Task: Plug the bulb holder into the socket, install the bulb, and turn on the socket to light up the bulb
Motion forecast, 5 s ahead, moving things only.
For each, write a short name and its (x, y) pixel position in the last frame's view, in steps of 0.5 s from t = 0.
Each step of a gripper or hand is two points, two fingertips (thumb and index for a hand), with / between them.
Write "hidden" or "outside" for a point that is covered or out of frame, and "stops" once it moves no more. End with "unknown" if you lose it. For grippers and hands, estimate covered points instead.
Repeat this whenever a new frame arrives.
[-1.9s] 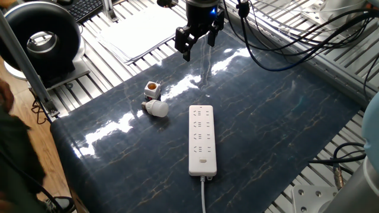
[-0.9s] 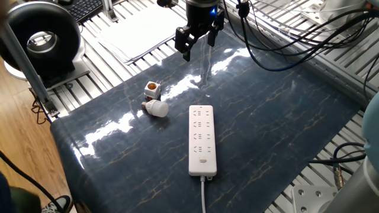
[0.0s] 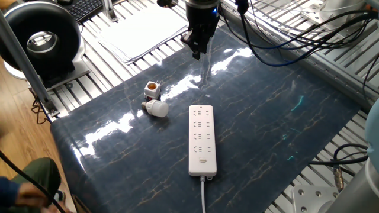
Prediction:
white power strip: (203, 141) (203, 141) (203, 141) (203, 141) (203, 141) (203, 141) (203, 141) (203, 141) (203, 141) (220, 122) (218, 122)
hand on the left: (44, 202)/(47, 195) (49, 196)/(52, 180) (85, 159)/(85, 147) (109, 125)/(110, 119) (105, 125)/(108, 119) (105, 124)/(108, 119) (103, 121)/(107, 118) (103, 120)/(108, 118) (105, 124)/(108, 118) (105, 124)/(109, 118) (110, 123)/(112, 115)
hand on the right: (61, 204)/(67, 211) outside outside (143, 159)/(150, 163) (138, 159)/(145, 164) (140, 159)/(147, 163) (141, 159)/(148, 163) (142, 159)/(149, 163) (183, 150)/(218, 151) (210, 135)/(229, 129) (212, 140)/(230, 131)
gripper: (200, 55)/(200, 55) (201, 55)/(201, 54) (201, 55)/(201, 55) (201, 55)/(201, 54) (201, 55)/(201, 54) (201, 55)/(201, 54) (201, 54)/(201, 54) (200, 49)/(200, 49) (193, 41)/(193, 41) (172, 32)/(172, 32) (151, 27)/(152, 27)

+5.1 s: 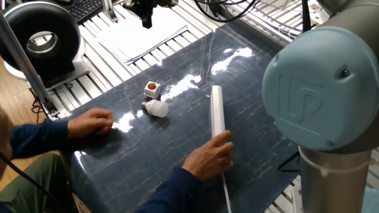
white bulb holder: (153, 91) (153, 91) (153, 91) (153, 92) (155, 97) (160, 103) (160, 99) (163, 90) (162, 97) (170, 79) (187, 84)
white light bulb: (156, 108) (142, 121) (131, 127) (132, 128) (133, 128) stops
white power strip: (218, 122) (219, 121) (215, 113) (208, 97) (209, 98) (208, 98) (208, 98) (209, 98) (213, 100) (216, 100) (226, 97)
hand on the left: (111, 122)/(113, 115) (124, 126)/(137, 111) (123, 123)/(133, 109) (131, 119)/(137, 105) (154, 105)/(153, 88) (154, 110)/(156, 94) (155, 106)/(153, 91) (160, 96)/(156, 83) (155, 104)/(155, 88) (166, 85)/(163, 72) (182, 90)/(180, 76)
hand on the right: (212, 141)/(230, 132) (212, 140)/(230, 132) (208, 131)/(226, 122) (205, 114)/(219, 101) (208, 121)/(223, 107) (207, 121)/(223, 108) (207, 121)/(223, 108) (209, 122)/(226, 109) (211, 124)/(229, 112) (213, 123)/(231, 112) (223, 120)/(240, 108)
gripper: (149, 27)/(149, 27) (149, 23)/(149, 22) (143, 26)/(143, 26) (138, 30)/(139, 30) (142, 31)/(142, 31) (144, 25)/(144, 25) (147, 25)/(147, 25) (150, 28)/(150, 28) (142, 38)/(143, 38) (140, 50)/(140, 50) (145, 53)/(146, 53)

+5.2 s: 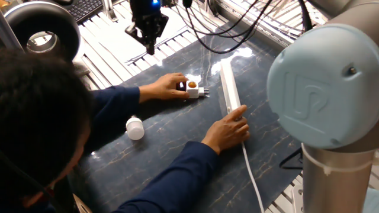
white bulb holder: (194, 89) (190, 92) (184, 93) (181, 88) (182, 88) (180, 85) (177, 83) (176, 82) (177, 82) stops
hand on the left: (188, 95)/(187, 80) (183, 97)/(183, 82) (176, 97)/(175, 83) (171, 91)/(176, 76) (176, 89)/(188, 79) (162, 94)/(169, 86) (147, 98)/(151, 92) (151, 96)/(150, 87) (169, 90)/(166, 75) (162, 93)/(159, 84) (167, 91)/(162, 79)
gripper: (151, 53)/(152, 53) (167, 50)/(167, 50) (175, 51)/(176, 51) (178, 51)/(178, 51) (179, 51)/(179, 51) (182, 49)/(183, 49) (184, 45)/(184, 45) (179, 46)/(182, 43) (174, 46)/(179, 40) (170, 49)/(173, 43) (171, 54)/(173, 47)

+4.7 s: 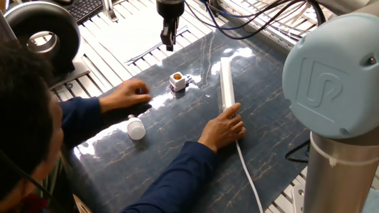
white bulb holder: (179, 82) (179, 79) (178, 77) (175, 74) (173, 68) (172, 66) (172, 66) (173, 64) (178, 63) (187, 62) (197, 62)
hand on the left: (150, 98)/(147, 91) (179, 86)/(171, 72) (176, 85)/(170, 71) (173, 82)/(166, 69) (170, 76)/(165, 64) (169, 74)/(164, 62) (167, 75)/(164, 62) (150, 94)/(151, 90) (149, 102)/(150, 99) stops
hand on the right: (222, 115)/(239, 104) (222, 115)/(239, 104) (222, 115)/(239, 104) (222, 115)/(239, 104) (222, 115)/(239, 104) (222, 115)/(239, 104) (222, 115)/(239, 104) (220, 112)/(236, 100) (220, 92)/(233, 88) (221, 87)/(232, 85) (222, 86)/(232, 85)
gripper: (170, 51)/(173, 44) (171, 56)/(173, 47) (172, 61)/(171, 51) (176, 65)/(172, 53) (175, 68)/(172, 57) (173, 69)/(170, 60) (171, 65)/(171, 65) (171, 62)/(171, 61) (175, 60)/(175, 60) (183, 61)/(183, 60) (195, 61)/(195, 61)

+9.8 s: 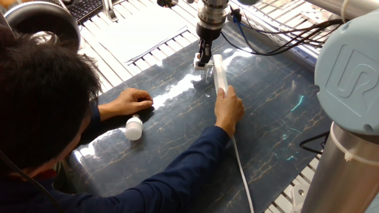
white light bulb: (134, 128) (134, 128) (134, 128) (134, 128) (134, 128) (134, 128) (134, 128) (134, 128) (134, 128) (134, 123) (155, 91)
hand on the left: (152, 104)/(152, 100) (152, 104)/(152, 100) (152, 104)/(152, 100) (152, 103)/(152, 100) (152, 103)/(152, 99) (152, 103)/(152, 99) (151, 102)/(151, 98) (148, 96)/(147, 94) (137, 90)/(141, 93) (134, 124)/(140, 106) (159, 102)/(159, 80)
hand on the right: (221, 88)/(230, 86) (221, 88)/(230, 86) (221, 89)/(230, 86) (221, 89)/(231, 87) (221, 89)/(231, 87) (221, 89)/(231, 87) (220, 89)/(230, 87) (220, 90)/(231, 87) (217, 94)/(232, 91) (212, 98)/(227, 97) (211, 98)/(227, 98)
gripper: (205, 65)/(205, 64) (207, 66)/(207, 66) (209, 67)/(209, 67) (208, 68)/(208, 65) (206, 70)/(204, 59) (204, 69)/(202, 58) (200, 68)/(198, 56) (193, 60)/(193, 54) (183, 55)/(183, 55) (176, 54)/(176, 53) (166, 54)/(166, 54)

